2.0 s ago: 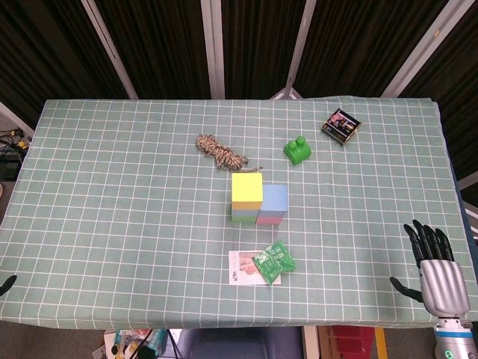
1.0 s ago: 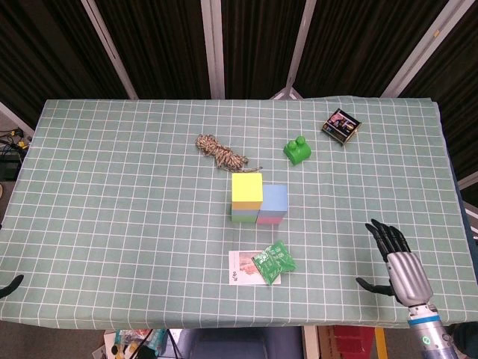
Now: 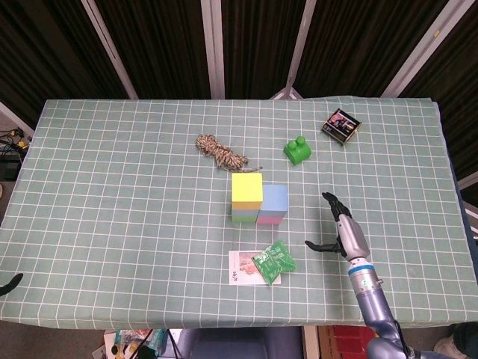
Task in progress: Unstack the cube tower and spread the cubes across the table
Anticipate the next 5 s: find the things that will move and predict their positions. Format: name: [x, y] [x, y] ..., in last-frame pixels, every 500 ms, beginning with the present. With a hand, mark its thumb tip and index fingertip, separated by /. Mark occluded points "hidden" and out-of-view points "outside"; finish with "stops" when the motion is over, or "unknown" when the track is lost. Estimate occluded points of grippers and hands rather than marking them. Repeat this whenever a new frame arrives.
light blue cube: [273, 201] [273, 201] [273, 201] [280, 198] [296, 191] [356, 190] [364, 197] stops
left robot hand: [22, 274]/[0, 224] [19, 274]/[0, 224] [18, 273]/[0, 224] [16, 272]/[0, 223] [14, 272]/[0, 223] [13, 274]/[0, 224] [13, 275]/[0, 225] [13, 276]/[0, 225] [11, 275]/[0, 225] [7, 274]/[0, 224] [4, 274]/[0, 224]
right robot hand: [305, 242]/[323, 194] [282, 229]/[299, 180] [273, 219]/[291, 171] [276, 214]/[295, 168] [291, 205]/[313, 162] [349, 202]/[375, 165] [355, 212]/[380, 173] [337, 231]/[356, 186] [304, 248]/[317, 198] [278, 239]/[291, 191] [269, 231]/[284, 185]

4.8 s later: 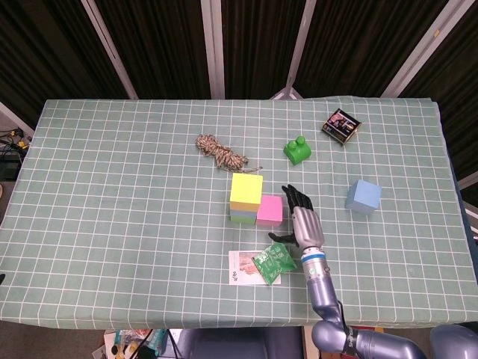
pink cube: [270, 210] [272, 209] [286, 205] [317, 207] [344, 223] [355, 236] [351, 239] stops
right robot hand: [269, 234]/[282, 187] [269, 226]/[286, 181] [282, 218]/[302, 175] [313, 220]/[336, 175] [340, 237]/[364, 190] [351, 250]/[373, 204] [352, 255]/[369, 208] [322, 230]/[341, 177] [272, 213]/[290, 160] [242, 217]/[256, 162] [235, 212]/[252, 158]

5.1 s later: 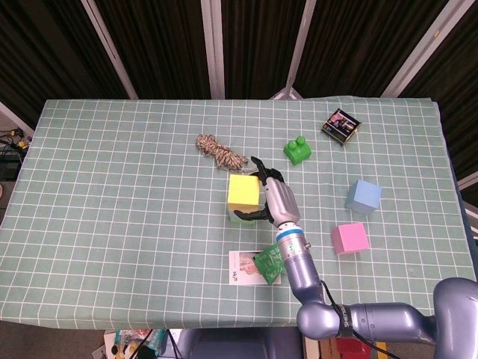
yellow cube: [243, 194] [262, 178] [292, 165] [306, 176] [307, 188] stops
right robot hand: [235, 211]/[252, 157] [252, 193]/[269, 149] [280, 175]/[298, 138] [292, 174]/[308, 134] [281, 186]/[293, 138] [286, 231]/[287, 176] [268, 240]/[268, 182] [243, 238]/[242, 183] [230, 225]/[231, 172] [232, 218]/[235, 168] [237, 214]/[239, 171]

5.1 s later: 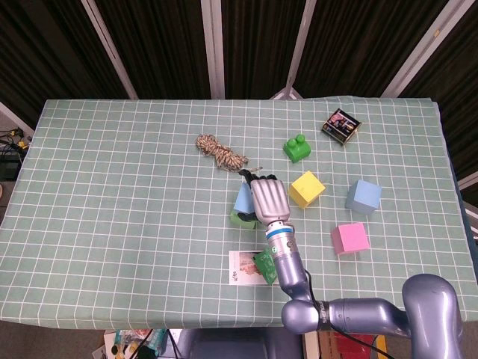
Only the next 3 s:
light blue cube: [250, 200] [294, 194] [320, 227] [349, 237] [389, 251] [397, 265] [392, 270]
right robot hand: [238, 214]/[240, 172] [282, 208]/[289, 163] [308, 242]/[313, 197] [337, 250]/[345, 208] [376, 262]/[388, 220] [385, 277]/[396, 234] [383, 282]/[392, 234]

